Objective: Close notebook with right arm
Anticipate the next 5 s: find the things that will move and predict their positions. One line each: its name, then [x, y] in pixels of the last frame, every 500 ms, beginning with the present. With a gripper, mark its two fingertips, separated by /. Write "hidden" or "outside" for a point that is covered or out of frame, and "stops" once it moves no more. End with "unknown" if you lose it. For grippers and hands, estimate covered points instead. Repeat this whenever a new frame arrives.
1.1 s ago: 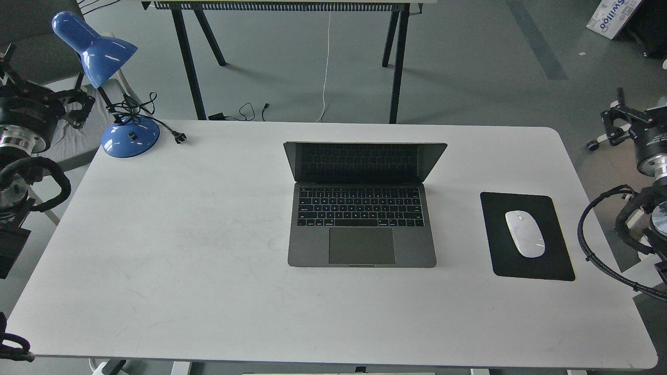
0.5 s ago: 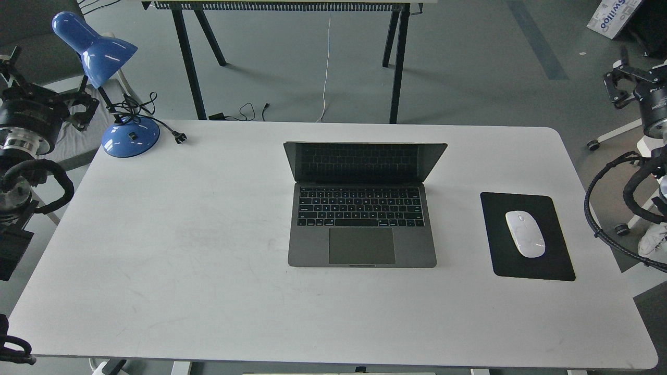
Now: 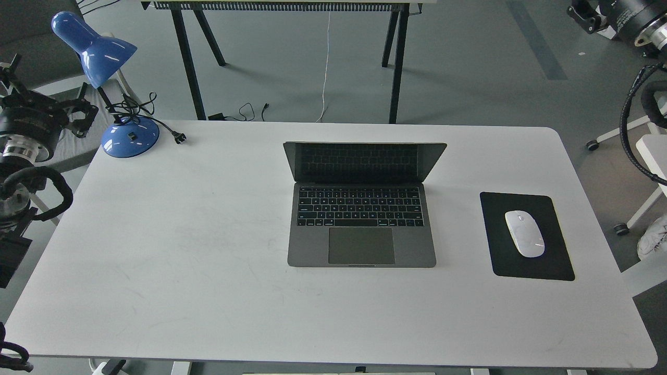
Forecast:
gray laptop: [364, 204] [364, 204] [364, 204] [364, 206] [364, 217] [363, 223] stops
robot's left gripper: [42, 79]/[96, 104] [43, 79]/[96, 104] [40, 82]/[94, 107] [40, 89]/[93, 113] [37, 93]/[90, 117] [35, 96]/[88, 120] [35, 96]/[88, 120] [36, 96]/[89, 120] [33, 99]/[86, 123] [32, 99]/[85, 123] [38, 99]/[90, 123]
robot's right gripper: outside [386, 36]/[418, 44] [356, 101]/[387, 75] [370, 128]/[398, 100] [357, 167]/[382, 140] [344, 212]/[367, 185] [352, 237]/[377, 215] [359, 249]/[384, 229] [362, 257]/[387, 237] [367, 229]/[393, 211] [405, 108]/[432, 109]

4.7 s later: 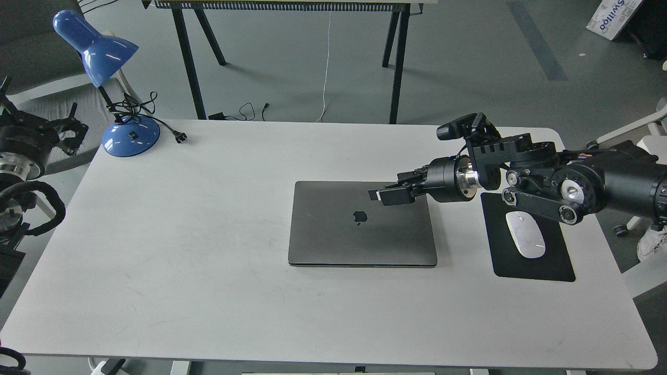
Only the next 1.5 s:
robot's left gripper: [31, 98]/[84, 122] [46, 101]/[97, 125] [54, 92]/[105, 116] [67, 94]/[116, 117]
robot's right gripper: [373, 193]/[400, 179] [416, 70]/[439, 80] outside/[537, 16] [665, 15]/[599, 43]

